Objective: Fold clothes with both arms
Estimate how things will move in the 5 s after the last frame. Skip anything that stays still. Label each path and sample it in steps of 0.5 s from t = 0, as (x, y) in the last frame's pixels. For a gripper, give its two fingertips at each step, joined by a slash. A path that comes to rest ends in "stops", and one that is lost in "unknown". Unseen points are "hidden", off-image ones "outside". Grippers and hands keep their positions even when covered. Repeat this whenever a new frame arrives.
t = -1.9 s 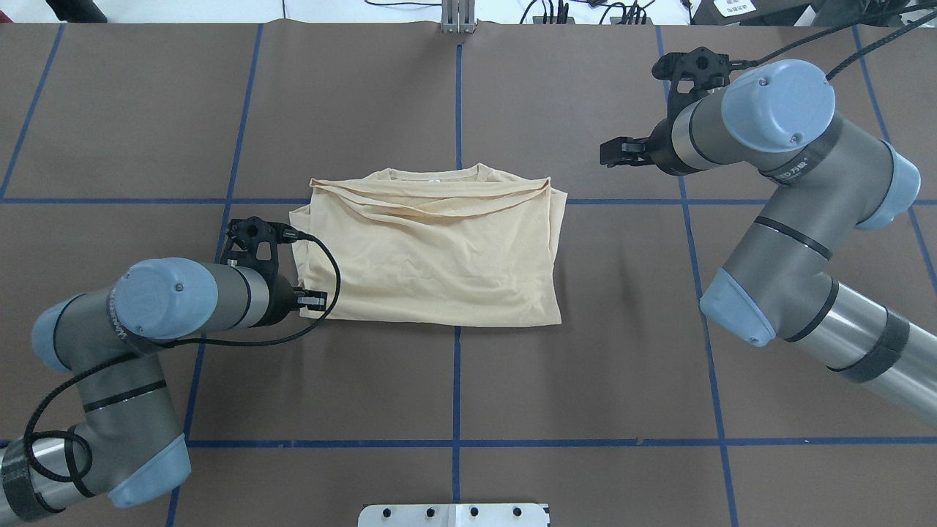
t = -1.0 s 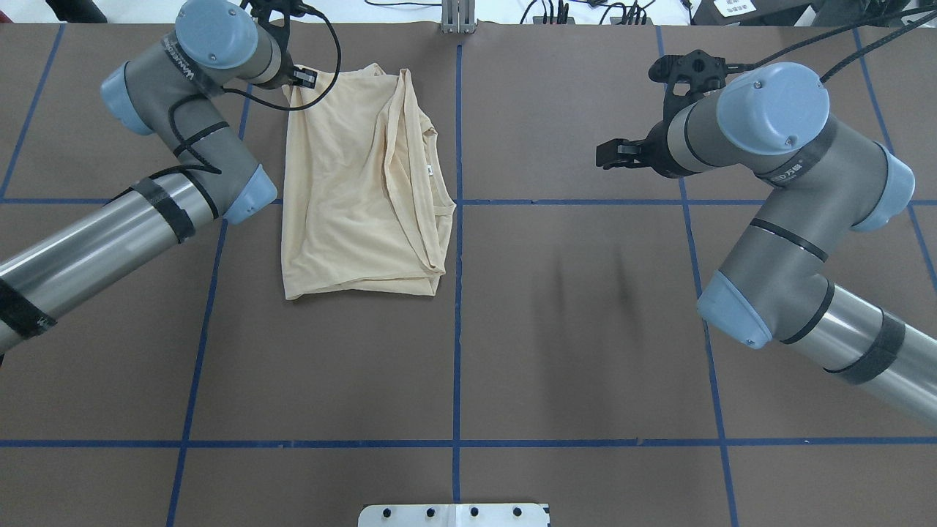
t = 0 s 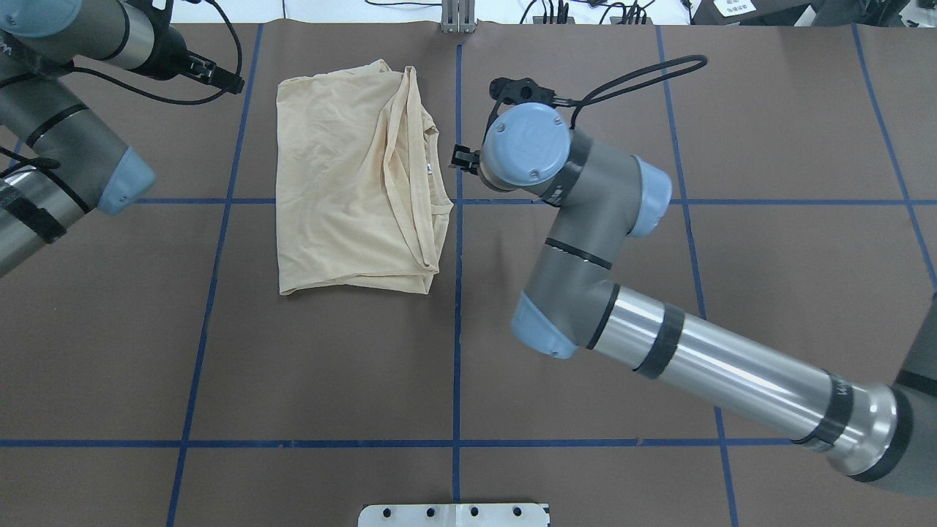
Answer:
cream shirt: (357, 184) (357, 184) (357, 184) (357, 184) (357, 184) (358, 186) (381, 207) (427, 243) (438, 249) stops
robot's left gripper: (195, 65)/(241, 87) (189, 73)/(235, 95) (193, 82)/(240, 102) (195, 84)/(241, 103) (195, 84)/(241, 104) (196, 85)/(241, 104) (197, 86)/(243, 105) (202, 92)/(248, 110) stops
robot's right gripper: (468, 167)/(520, 180) (434, 190)/(474, 200) (435, 194)/(462, 200) (435, 199)/(459, 204) (440, 206)/(452, 208) (443, 207)/(443, 207) (480, 250)/(480, 250) (522, 290)/(522, 290) (535, 295)/(536, 295) (538, 291)/(542, 291) (496, 259)/(536, 263)

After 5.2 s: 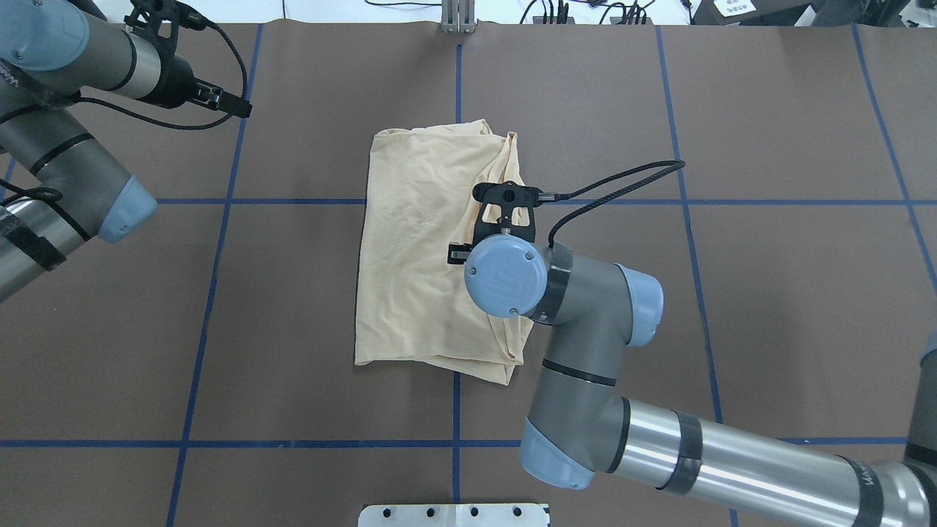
robot's left gripper: (203, 93)/(248, 111) (203, 93)/(249, 111) (203, 93)/(249, 111) (205, 96)/(250, 114) (205, 97)/(250, 115) (206, 98)/(251, 116) (209, 97)/(255, 114) (259, 121)/(307, 125) (304, 228)/(356, 229) (335, 317)/(386, 315) (348, 334)/(388, 333)
robot's right gripper: (473, 251)/(523, 256) (466, 249)/(498, 251) (466, 250)/(487, 250) (478, 249)/(481, 249) (525, 243)/(525, 243) (550, 241)/(557, 240) (516, 232)/(561, 231) (518, 228)/(573, 235) (562, 241)/(618, 248) stops

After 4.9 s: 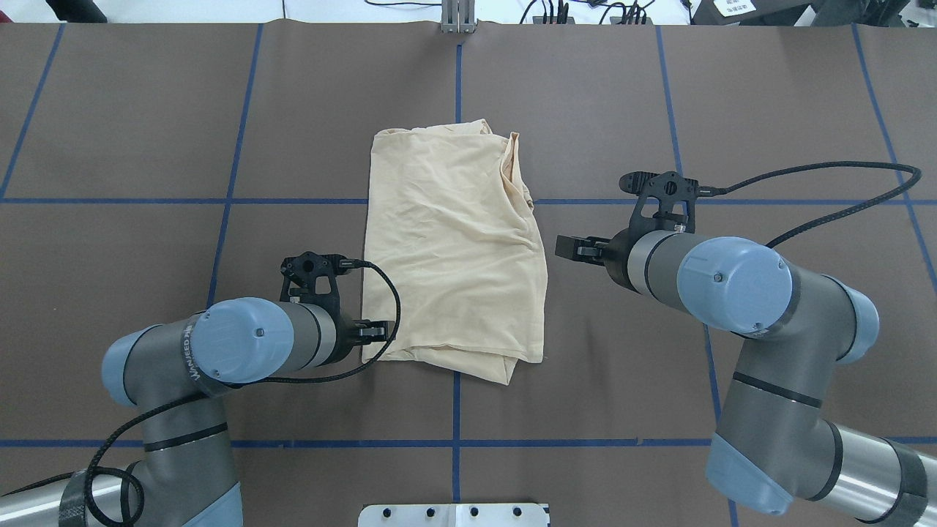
robot's left gripper: (344, 331)/(387, 330) (359, 344)/(392, 344) (362, 346)/(388, 346) (376, 346)/(376, 346) stops
robot's right gripper: (566, 244)/(622, 251) (566, 244)/(622, 251) (566, 246)/(621, 252) (559, 251)/(615, 258) (513, 216)/(568, 224) (498, 168)/(543, 167) (488, 165)/(517, 162) (492, 171)/(513, 169) (501, 182)/(518, 178) (501, 190)/(517, 186) (508, 189)/(508, 189)

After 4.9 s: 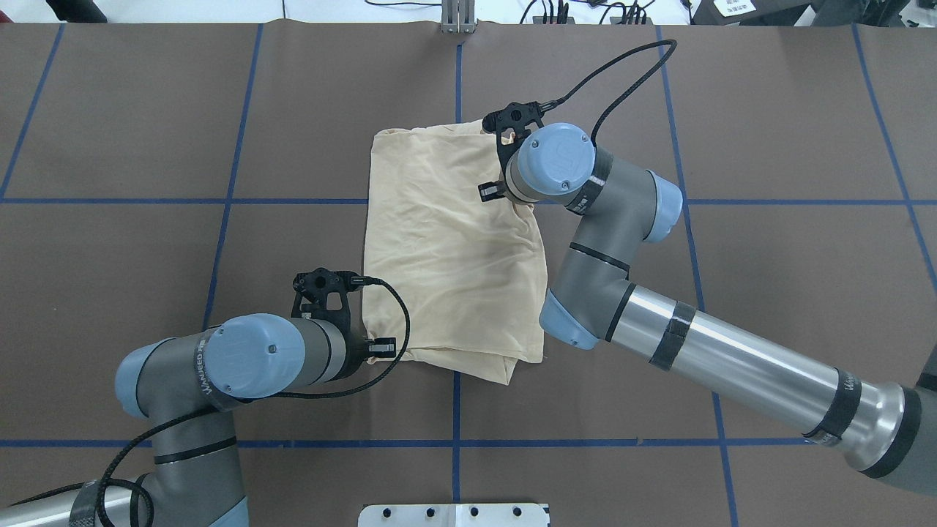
robot's right gripper: (508, 189)/(508, 189) (521, 187)/(521, 187) (536, 193)/(543, 192) (506, 205)/(545, 208) (487, 286)/(538, 306) (487, 332)/(526, 351) (489, 346)/(523, 364) (492, 349)/(518, 363) (502, 355)/(506, 357) (504, 342)/(505, 343) (513, 341)/(515, 341)

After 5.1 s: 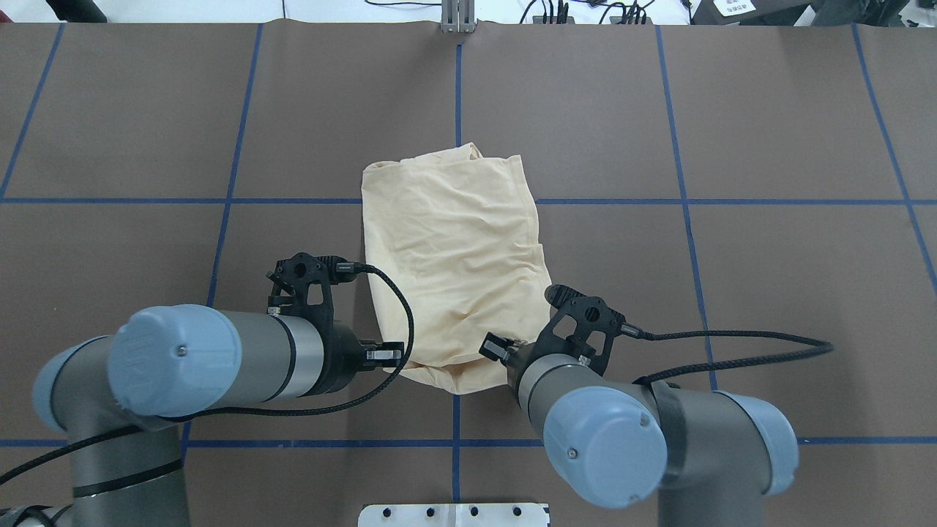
cream shirt: (455, 269) (458, 339) (451, 314) (449, 306) (447, 291) (442, 282) stops
robot's left gripper: (393, 353)/(394, 353) (379, 400)/(380, 400) (371, 345)/(372, 345) (360, 285)/(361, 285) (368, 244)/(368, 244) (365, 229)/(366, 229) (351, 218)/(379, 220) (296, 184)/(347, 200) (282, 180)/(333, 198) stops
robot's right gripper: (514, 347)/(516, 348) (531, 404)/(533, 405) (513, 301)/(515, 301) (492, 240)/(493, 240) (483, 228)/(484, 228) (484, 227)/(485, 228) (482, 225)/(502, 230) (450, 227)/(505, 239) (435, 269)/(489, 275) (444, 244)/(494, 246) (463, 186)/(512, 187)

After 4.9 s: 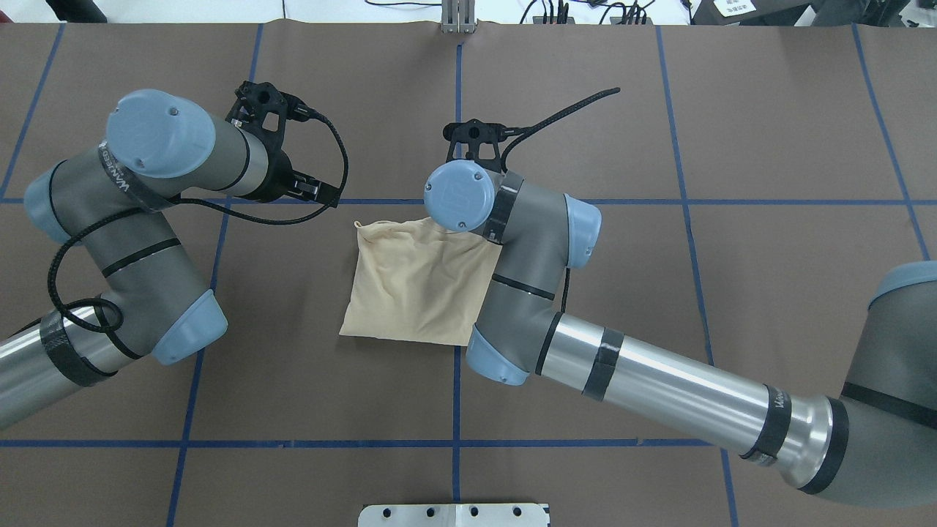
robot's left gripper: (281, 180)/(332, 197) (278, 181)/(329, 199) (221, 195)/(274, 211) (68, 188)/(127, 213) outside outside outside outside outside outside outside
robot's right gripper: (459, 195)/(508, 196) (466, 160)/(518, 163) (551, 137)/(608, 136) (737, 146)/(801, 137) outside outside outside outside outside stops

